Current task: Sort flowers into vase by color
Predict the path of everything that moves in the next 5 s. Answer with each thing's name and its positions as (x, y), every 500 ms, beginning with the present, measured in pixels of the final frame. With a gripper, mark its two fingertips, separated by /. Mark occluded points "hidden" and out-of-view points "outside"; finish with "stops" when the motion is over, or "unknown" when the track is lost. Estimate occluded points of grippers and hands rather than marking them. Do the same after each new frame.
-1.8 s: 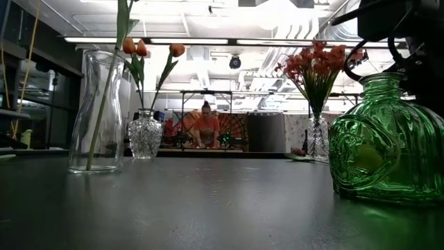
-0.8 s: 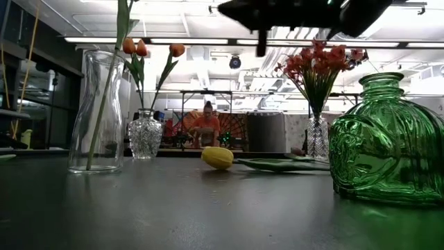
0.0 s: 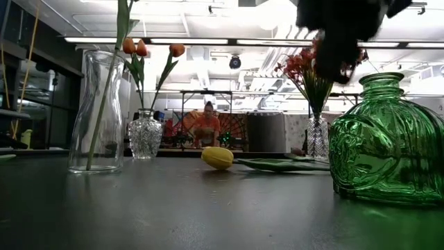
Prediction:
yellow tulip: (271, 162) (271, 162) (272, 162) (251, 108) (190, 20) (141, 7) (129, 11) (123, 31) (117, 61) (115, 71) (115, 71)
right gripper: (322, 78)/(343, 83) (304, 151)/(312, 149) (304, 163)/(309, 161) (268, 116)/(271, 117) (214, 35)/(216, 39) outside outside (132, 1)/(136, 3) (152, 9)/(155, 12) (214, 19)/(216, 27) (250, 30)/(253, 41)

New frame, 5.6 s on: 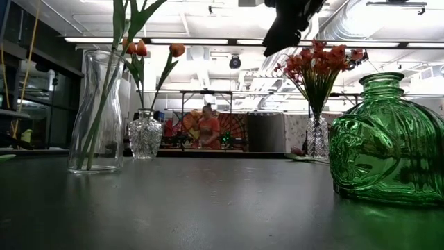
yellow tulip: (6, 158) (6, 158) (6, 158) (13, 159) (43, 166) (45, 167) stops
yellow tulip: hidden hidden hidden hidden (3, 146) hidden hidden hidden hidden hidden (105, 31)
right gripper: (262, 44)/(264, 56) (260, 32)/(265, 49) (263, 32)/(268, 50) (276, 41)/(278, 57) (279, 43)/(281, 58) (277, 42)/(279, 57) (274, 42)/(277, 56) (272, 42)/(276, 56) (272, 43)/(277, 57) stops

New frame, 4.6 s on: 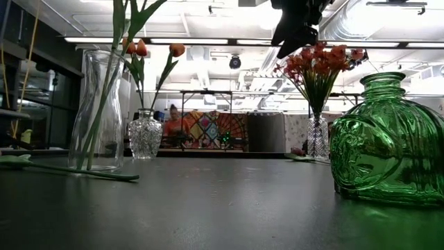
yellow tulip: hidden (105, 31) (102, 37) (99, 44) (102, 54) (112, 62) (115, 66) stops
dark pink tulip: (305, 157) (305, 157) (305, 157) (305, 157) (305, 157) (305, 157) (305, 157) (305, 157) (305, 157) (306, 157) (320, 134)
right gripper: (271, 44)/(277, 58) (271, 47)/(278, 59) (272, 46)/(278, 58) (272, 45)/(277, 58) (272, 45)/(277, 58) (272, 45)/(277, 58) (290, 53)/(295, 61) (311, 79)/(319, 81) (303, 136)/(319, 140) (302, 157)/(313, 157) (303, 162)/(308, 160)

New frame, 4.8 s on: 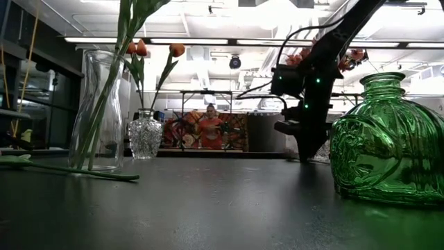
dark pink tulip: (306, 157) (342, 100) (378, 43) (378, 18) (347, 31) (362, 31) (380, 27) (388, 26) (395, 25) (405, 19) (416, 11)
green glass vase: (390, 144) (390, 144) (390, 144) (390, 144) (390, 144) (390, 144) (397, 144) (408, 144) (420, 144) (428, 148) (435, 153)

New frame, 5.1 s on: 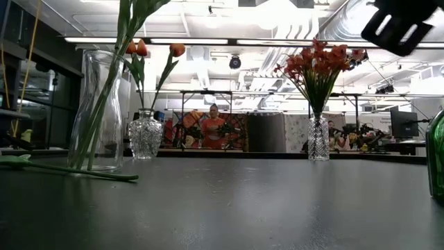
dark pink tulip: (418, 10) (424, 12) (425, 12) (425, 12) (425, 12) (425, 12) (425, 12) (425, 12) (421, 16) (418, 19) (418, 19)

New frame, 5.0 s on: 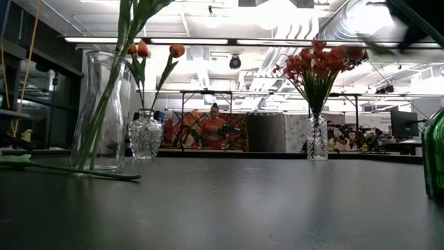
dark pink tulip: (390, 44) hidden hidden (436, 5) (434, 7) (419, 14) (411, 10) (413, 8) hidden hidden hidden

